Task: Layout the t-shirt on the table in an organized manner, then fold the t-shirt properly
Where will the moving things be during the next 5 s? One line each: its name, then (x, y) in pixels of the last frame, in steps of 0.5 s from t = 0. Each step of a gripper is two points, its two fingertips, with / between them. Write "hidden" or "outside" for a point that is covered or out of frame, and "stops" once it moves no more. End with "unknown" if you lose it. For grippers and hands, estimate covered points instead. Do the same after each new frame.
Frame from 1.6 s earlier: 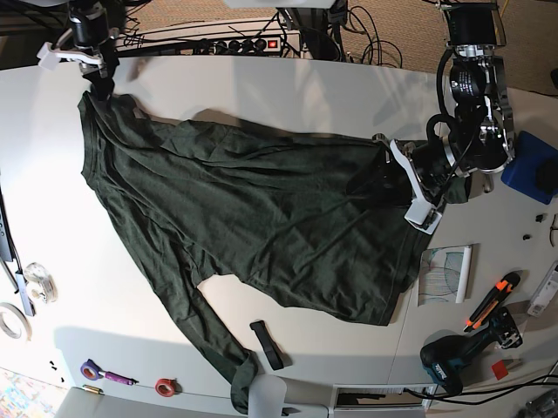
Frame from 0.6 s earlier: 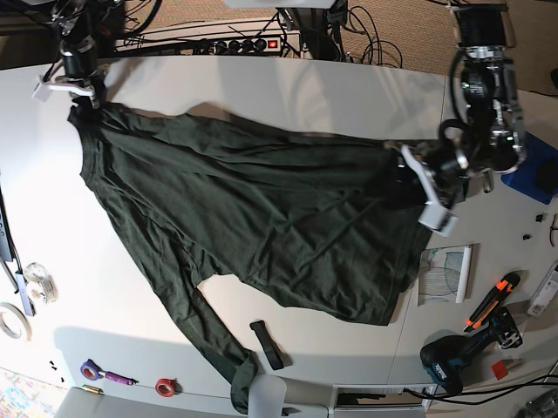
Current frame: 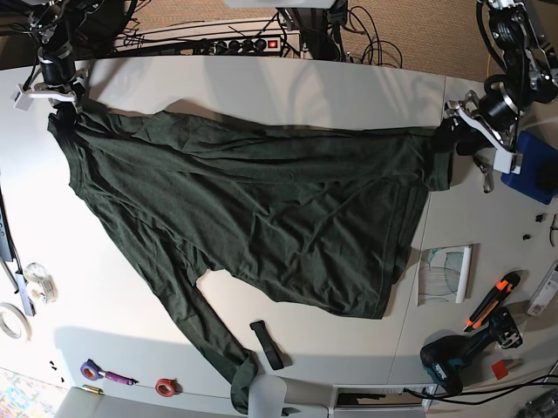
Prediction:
dark green long-sleeved t-shirt: (246, 210) (246, 210) (247, 207) (247, 198) (246, 189) (245, 180) stops
robot's left gripper: (462, 158)/(439, 157) (444, 150)/(422, 153) (415, 156)/(413, 156) (444, 131)/(442, 131) (437, 111)/(436, 111) (439, 111)/(430, 111) (453, 114)/(442, 114) (466, 115)/(456, 115) (473, 115)/(462, 115) (495, 116)/(484, 117) (501, 157)/(490, 156)
robot's right gripper: (78, 121)/(77, 120) (79, 121)/(78, 120) (79, 121)/(78, 120) (86, 109)/(85, 108) (75, 89)/(74, 88) (75, 93)/(70, 86) (67, 96)/(60, 87) (51, 100)/(45, 91) (33, 106)/(26, 97) (21, 122)/(12, 113) outside

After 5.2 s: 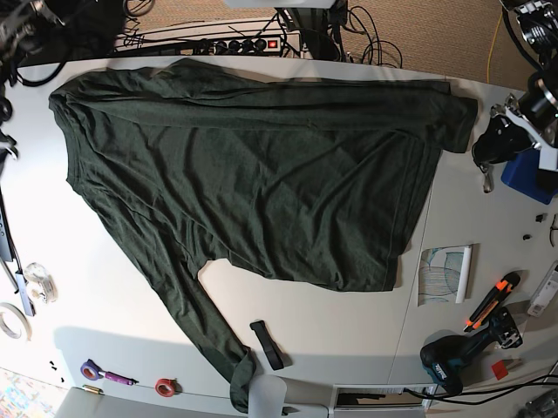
robot's left gripper: (493, 165)/(482, 163) (479, 177)/(467, 174) (479, 177)/(467, 174) (479, 177)/(467, 174) (484, 194)/(472, 191) (467, 267)/(453, 265) (437, 300)/(426, 304) (394, 284)/(379, 288) (404, 284)/(387, 289) (387, 282)/(370, 287) (377, 283)/(374, 284)
robot's right gripper: (2, 178)/outside (69, 248)/(53, 247) (130, 258)/(115, 249) (140, 247)/(124, 239) (139, 242)/(138, 242) stops

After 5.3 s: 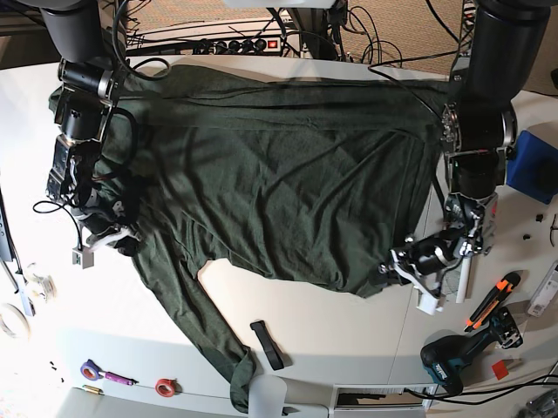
dark green long-sleeved t-shirt: (248, 179) (249, 179) (248, 172) (245, 164) (242, 157) (243, 156) stops
robot's left gripper: (375, 287)/(374, 288) (401, 286)/(400, 286) (410, 259)/(409, 258) (443, 243)/(442, 243) (439, 214)/(438, 214) (441, 210)/(440, 210) (444, 213)/(439, 213) (462, 235)/(450, 235) (462, 237)/(451, 237) stops
robot's right gripper: (139, 247)/(139, 247) (128, 256)/(127, 255) (116, 230)/(116, 230) (90, 217)/(89, 217) (75, 207)/(74, 207) (69, 198)/(68, 197) (66, 204)/(57, 202) (44, 241)/(34, 237) (94, 273)/(80, 270) (131, 259)/(119, 253) (151, 262)/(139, 257)

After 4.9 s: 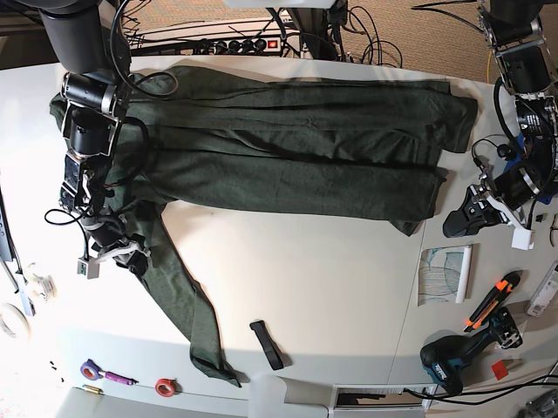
dark green long-sleeved t-shirt: (246, 155) (248, 155) (251, 151) (255, 148) (258, 146) (258, 146) (258, 146) (259, 146) (260, 146) stops
robot's left gripper: (462, 240)/(450, 240) (462, 240)/(450, 240) (462, 236)/(450, 236) (462, 237)/(450, 236) (436, 237)/(425, 237) (432, 236)/(421, 237) (432, 236)/(421, 237) (432, 234)/(421, 234) (431, 234)/(420, 234) (439, 238)/(428, 238) (458, 242)/(446, 242)
robot's right gripper: (149, 262)/(137, 257) (158, 255)/(157, 255) (162, 239)/(161, 239) (182, 173)/(181, 173) (206, 157)/(205, 158) (238, 141)/(233, 144) (193, 218)/(177, 223) (186, 255)/(168, 248) (195, 262)/(190, 259) (246, 264)/(245, 264) (354, 190)/(353, 192)

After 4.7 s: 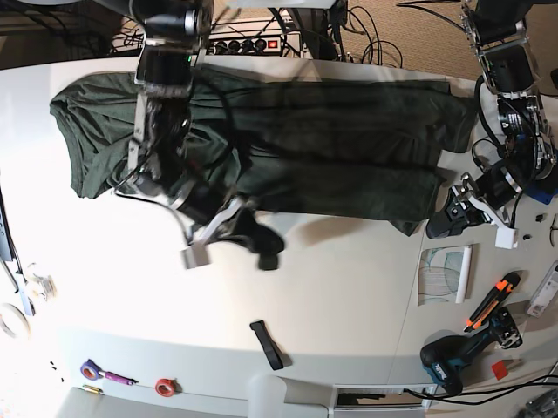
blue box: (534, 167) (534, 167) (534, 167) (534, 167) (534, 167) (532, 169) (533, 169) (541, 172) hidden (553, 173) (553, 173)
black cord with metal clip: (490, 160) (490, 160) (490, 160) (490, 160) (490, 160) (490, 160) (490, 160) (493, 162) hidden (509, 165) (509, 165)
robot's left gripper: (446, 240)/(435, 241) (462, 243)/(450, 243) (462, 243)/(450, 243) (460, 239)/(448, 239) (466, 219)/(453, 216) (474, 167)/(461, 164) (476, 170)/(460, 164) (520, 184)/(496, 179) (502, 199)/(482, 193) (464, 166)/(446, 161) (464, 168)/(442, 165)
robot's right gripper: (277, 241)/(276, 242) (390, 181)/(389, 183) (402, 167)/(387, 188) (351, 221)/(331, 238) (200, 232)/(180, 238) (148, 219)/(129, 222) stops

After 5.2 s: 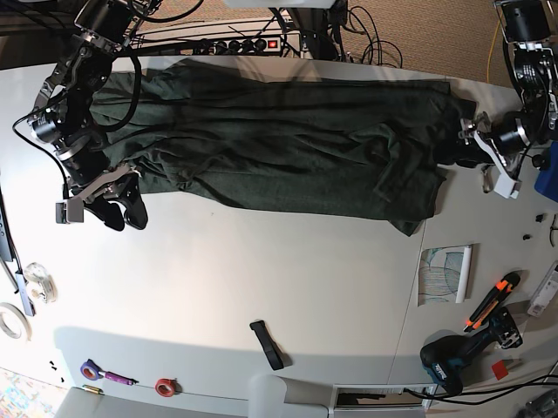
dark green long-sleeved t-shirt: (262, 141) (262, 141) (262, 141) (262, 141) (262, 141) (261, 141) (259, 141) (258, 141) (254, 141) (232, 139) (209, 137)
robot's left gripper: (460, 168)/(439, 165) (492, 168)/(471, 169) (472, 154)/(453, 157) (466, 155)/(448, 159) (437, 171)/(417, 171) (425, 171)/(406, 172) (418, 172)/(398, 172) (403, 174)/(386, 173) (386, 176)/(384, 175) (337, 185)/(335, 184) (247, 163)/(245, 160)
robot's right gripper: (148, 218)/(129, 221) (149, 217)/(129, 220) (149, 217)/(129, 220) (149, 217)/(129, 220) (149, 217)/(129, 220) (149, 217)/(129, 220) (149, 217)/(129, 220) (149, 217)/(129, 220) (148, 217)/(129, 220) (136, 215)/(115, 215) (126, 213)/(105, 212)

